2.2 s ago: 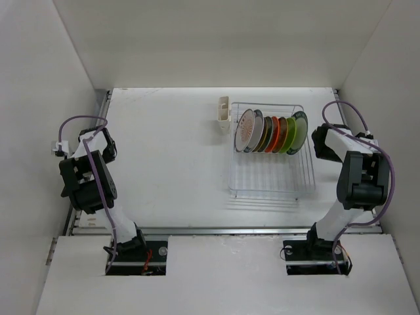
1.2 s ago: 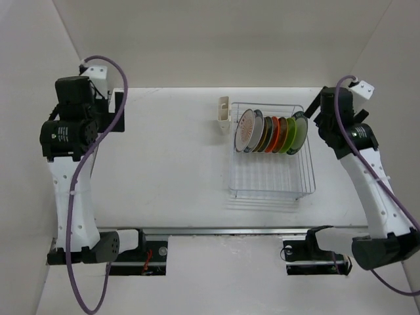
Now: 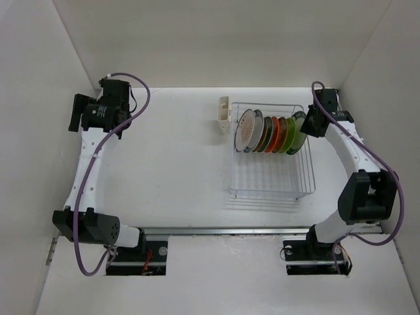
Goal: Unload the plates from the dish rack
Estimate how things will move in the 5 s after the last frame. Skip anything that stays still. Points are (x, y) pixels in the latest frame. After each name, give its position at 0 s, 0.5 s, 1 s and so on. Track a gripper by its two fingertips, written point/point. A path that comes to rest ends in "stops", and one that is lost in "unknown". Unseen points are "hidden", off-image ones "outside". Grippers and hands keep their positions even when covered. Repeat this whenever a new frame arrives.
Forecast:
white plate with teal lettered rim: (297, 133) (304, 117) (268, 105) (192, 128) (181, 144) (174, 146) (171, 144) (174, 143) stops
lime green plate: (287, 135) (287, 135) (287, 135) (287, 135) (287, 135) (287, 135) (287, 135) (287, 135) (287, 135) (291, 129) (293, 118)
robot's left gripper: (71, 128)/(101, 134) (67, 127)/(95, 135) (109, 125)/(138, 130) (147, 130)/(162, 130) (162, 138)/(165, 137) (164, 139)/(165, 139) (155, 140)/(156, 139) (163, 138)/(164, 137) (154, 144)/(162, 141) (143, 135)/(156, 132) (148, 128)/(162, 128)
robot's right gripper: (304, 131)/(308, 133) (309, 127)/(310, 127) (307, 90)/(307, 90) (197, 135)/(198, 135) (193, 142)/(193, 142) (190, 139)/(196, 139) (200, 113)/(217, 113) (278, 105)/(298, 114) (296, 130)/(307, 136) (295, 136)/(296, 137) (317, 114)/(317, 114)

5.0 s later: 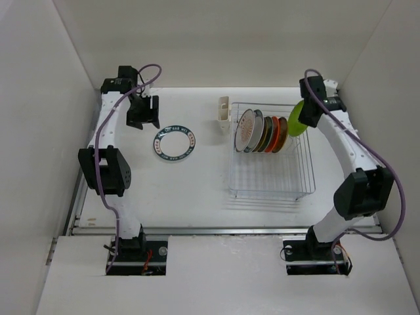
lime green plate: (299, 118) (242, 118) (196, 136) (185, 141) (180, 158) (173, 184) stops
yellow patterned plate with brown rim: (279, 135) (279, 135) (279, 135) (279, 135) (279, 135) (279, 135) (279, 135) (279, 135) (279, 135) (279, 135) (284, 128)
robot's left gripper: (144, 128)/(158, 127) (164, 126)/(176, 127) (167, 142)/(175, 142) (173, 143)/(175, 143) (165, 162)/(167, 162) (161, 186)/(163, 187) (156, 181)/(163, 183) (149, 171)/(166, 177) (130, 148)/(152, 154) (119, 142)/(142, 145) (116, 142)/(140, 145)
robot's right gripper: (310, 122)/(311, 122) (263, 116)/(263, 116) (205, 139)/(205, 139) (198, 140)/(198, 140) (192, 145)/(206, 144) (237, 116)/(258, 121) (266, 122)/(287, 130) (272, 121)/(294, 130) (282, 122)/(301, 130) (283, 132)/(292, 135) (291, 136)/(291, 136)

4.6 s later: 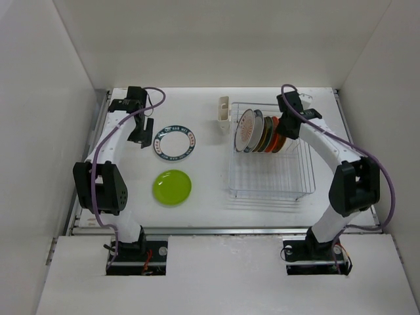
yellow patterned plate with brown rim: (279, 135) (286, 125) (222, 148) (183, 171) (175, 185) stops
robot's left gripper: (118, 143)/(141, 146) (116, 142)/(140, 145) (109, 142)/(134, 145) (100, 145)/(126, 146) (99, 145)/(125, 146) (99, 145)/(126, 146) (100, 144)/(126, 146) (99, 144)/(125, 146) (98, 145)/(124, 146) stops
robot's right gripper: (283, 133)/(289, 135) (298, 126)/(298, 127) (239, 119)/(240, 119) (190, 170)/(191, 170) (180, 182)/(193, 176) (189, 161)/(206, 153) (288, 109)/(297, 112) (279, 128)/(288, 130) (287, 119)/(296, 121) (279, 126)/(286, 128) (284, 127)/(284, 127)

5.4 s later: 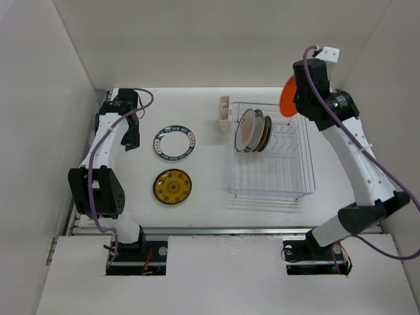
orange plate: (291, 95) (180, 170) (175, 186) stops
blue-green patterned plate: (265, 135) (265, 135) (265, 135) (265, 135) (265, 135) (265, 135) (269, 130) (270, 116) (219, 138) (173, 179) (173, 185)
robot's left gripper: (99, 147)/(125, 149) (97, 146)/(124, 148) (96, 148)/(122, 149) (96, 148)/(122, 149) (96, 148)/(122, 149) (96, 148)/(122, 149) (96, 148)/(122, 149) (97, 148)/(124, 150) (129, 148)/(154, 150) (123, 155)/(148, 157) (120, 154)/(145, 157)
robot's right gripper: (306, 94)/(307, 94) (190, 160)/(191, 159) (177, 181)/(191, 174) (183, 165)/(200, 157) (265, 98)/(284, 104) (271, 127)/(284, 131) (273, 130)/(274, 130) (296, 106)/(297, 106) (204, 134)/(204, 133) (176, 176)/(186, 172) (186, 174)/(204, 164)

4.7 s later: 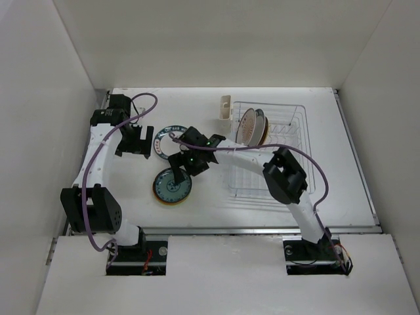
yellow patterned plate with brown rim: (260, 134) (260, 134) (260, 134) (260, 134) (260, 134) (260, 134) (276, 111) (209, 131) (180, 171) (174, 183) (173, 184)
robot's left gripper: (122, 155)/(148, 157) (118, 154)/(144, 156) (115, 154)/(141, 156) (114, 155)/(140, 157) (114, 155)/(140, 157) (113, 155)/(140, 157) (113, 155)/(139, 157) (111, 155)/(137, 157) (104, 155)/(131, 158) stops
robot's right gripper: (176, 184)/(193, 176) (210, 129)/(231, 125) (272, 116)/(279, 118) (266, 133)/(274, 136) (271, 123)/(279, 125) (266, 131)/(271, 132) (281, 115)/(282, 115) (248, 110)/(249, 110) (182, 167)/(182, 167) (186, 162)/(205, 153) (271, 95)/(287, 100)

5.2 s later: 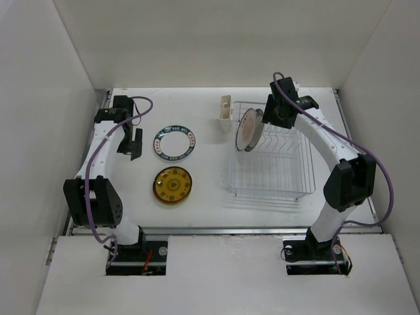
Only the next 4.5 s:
white plate with teal lettered rim: (255, 130) (255, 130) (255, 130) (258, 125) (264, 103) (217, 107) (188, 129) (186, 133) (180, 135) (169, 138)
robot's left gripper: (104, 156)/(131, 158) (105, 157)/(131, 159) (106, 158)/(133, 160) (106, 158)/(133, 160) (113, 150)/(139, 152) (146, 135)/(166, 136) (162, 136)/(175, 135) (172, 136)/(173, 136) (161, 137)/(161, 136) (156, 142)/(157, 142)
robot's right gripper: (267, 121)/(280, 124) (270, 119)/(281, 122) (266, 118)/(276, 121) (265, 129)/(265, 129) (295, 94)/(295, 94) (221, 105)/(221, 105) (200, 122)/(200, 122) (201, 127)/(201, 127) (193, 129)/(205, 128) (209, 93)/(228, 90)

